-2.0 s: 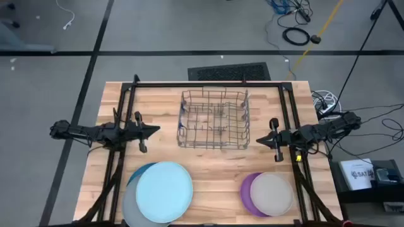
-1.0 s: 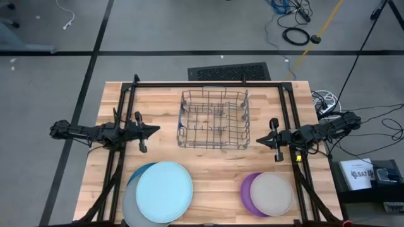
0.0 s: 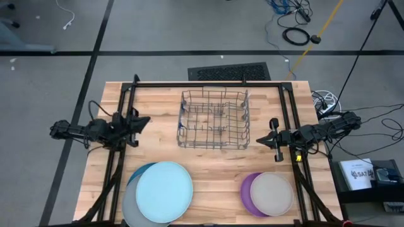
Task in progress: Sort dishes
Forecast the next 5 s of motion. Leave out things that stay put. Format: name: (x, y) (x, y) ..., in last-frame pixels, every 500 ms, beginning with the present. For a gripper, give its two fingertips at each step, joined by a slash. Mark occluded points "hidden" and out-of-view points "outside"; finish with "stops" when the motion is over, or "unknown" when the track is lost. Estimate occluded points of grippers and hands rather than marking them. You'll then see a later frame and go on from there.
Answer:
light blue plate: (164, 192) (164, 192) (164, 192) (164, 192) (165, 190) (166, 188) (167, 186) (173, 186) (177, 181) (175, 180) (175, 172)
gray plate: (151, 202) (151, 202) (151, 202) (151, 202) (153, 202) (156, 200) (158, 199) stops
dark blue plate: (153, 190) (153, 190) (153, 190) (153, 190) (155, 189) (158, 189) (160, 188) stops
robot's left gripper: (151, 119)/(151, 119) (165, 141)/(164, 145) (164, 154)/(162, 161) (164, 159)/(163, 166) (167, 159)/(166, 164) (169, 158)/(169, 158) (174, 157)/(174, 157) (180, 157)/(180, 157) (180, 153)/(180, 153) (175, 150)/(175, 150) (170, 141)/(170, 141)
robot's right gripper: (256, 141)/(256, 141) (256, 141)/(256, 141) (256, 141)/(256, 141) (256, 141)/(256, 141) (256, 141)/(256, 141) (256, 141)/(256, 141) (256, 141)/(256, 141) (256, 141)/(256, 141) (256, 141)/(256, 141) (257, 137)/(257, 137) (262, 131)/(262, 131)

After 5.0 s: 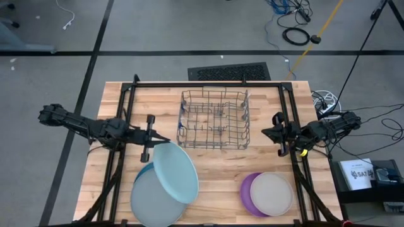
light blue plate: (175, 172) (178, 162) (180, 152) (181, 145) (187, 131) (191, 122) (191, 120) (193, 114) (193, 115) (196, 111) (204, 102)
robot's left gripper: (170, 141)/(170, 141) (167, 132)/(167, 132) (166, 118)/(166, 118) (164, 115)/(164, 115) (166, 102)/(166, 102) (168, 95)/(168, 95) (168, 94)/(168, 94) (167, 94)/(167, 94) (163, 91)/(166, 97) (146, 84)/(150, 95) (144, 84)/(147, 96)
robot's right gripper: (262, 131)/(262, 131) (269, 125)/(269, 125) (251, 125)/(252, 120) (232, 128)/(236, 114) (227, 127)/(231, 114) (218, 127)/(222, 113) (207, 122)/(212, 111) (212, 108)/(212, 107) (212, 107)/(213, 107) (217, 101)/(217, 101) (227, 96)/(227, 96)

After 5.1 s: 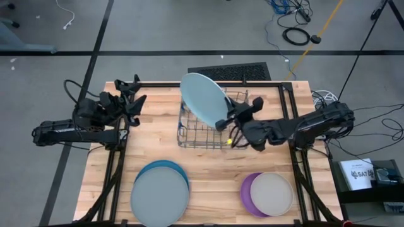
robot's left gripper: (144, 84)/(147, 96) (145, 84)/(149, 96) (145, 84)/(149, 96) (146, 85)/(150, 96) (147, 85)/(150, 96) (147, 85)/(150, 96) (160, 87)/(165, 98) (180, 78)/(184, 87) (190, 79)/(190, 82) (192, 75)/(191, 82) (194, 78)/(194, 81)
robot's right gripper: (226, 97)/(226, 97) (221, 102)/(221, 102) (217, 102)/(217, 102) (217, 100)/(217, 100) (215, 102)/(215, 102) stops

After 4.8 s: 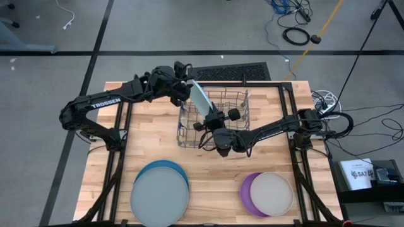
light blue plate: (201, 101) (203, 100) (204, 98) (198, 102) (184, 107) (184, 110) (188, 113) (189, 113) (191, 115) stops
robot's left gripper: (194, 77)/(193, 84) (195, 77)/(194, 78) (195, 79)/(195, 79) (190, 84)/(190, 84) (174, 87)/(174, 87) (179, 91)/(179, 91) (186, 94)/(186, 94) (189, 94)/(189, 94) (190, 95)/(190, 95) (192, 95)/(192, 95) (194, 93)/(193, 95)
robot's right gripper: (212, 102)/(212, 102) (212, 102)/(212, 102) (209, 109)/(211, 108) (208, 119)/(212, 117) (208, 121)/(212, 118) (206, 122)/(210, 119) (204, 122)/(207, 119) stops

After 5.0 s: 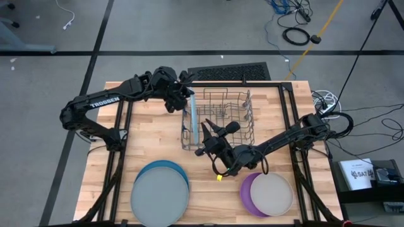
robot's left gripper: (194, 93)/(193, 95) (194, 93)/(193, 95) (194, 90)/(191, 95) (186, 86)/(185, 93) (169, 127)/(166, 134) (161, 166)/(157, 174) (153, 180)/(155, 187) (133, 192)/(138, 197) (129, 201)/(135, 204) (127, 209)/(133, 212) (129, 210)/(135, 214)
robot's right gripper: (203, 122)/(206, 119) (203, 122)/(206, 119) (203, 122)/(206, 119) (203, 122)/(206, 119) (206, 118)/(209, 115) (212, 112)/(215, 109) (214, 110)/(218, 106) (211, 112)/(215, 108) (207, 115)/(210, 111) stops

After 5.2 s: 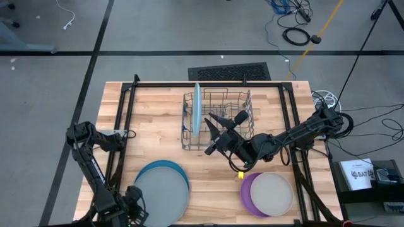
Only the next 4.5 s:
gray plate: (160, 197) (160, 197) (160, 197) (160, 197) (160, 197) (159, 195) (158, 193) (157, 191) (160, 185) (163, 177)
robot's left gripper: (132, 208)/(137, 213) (155, 220)/outside (161, 222)/outside (160, 222)/outside (158, 224)/outside (156, 220)/outside (156, 214)/(157, 221) (157, 219)/(158, 223) (156, 208)/(156, 209) (166, 204)/(166, 205)

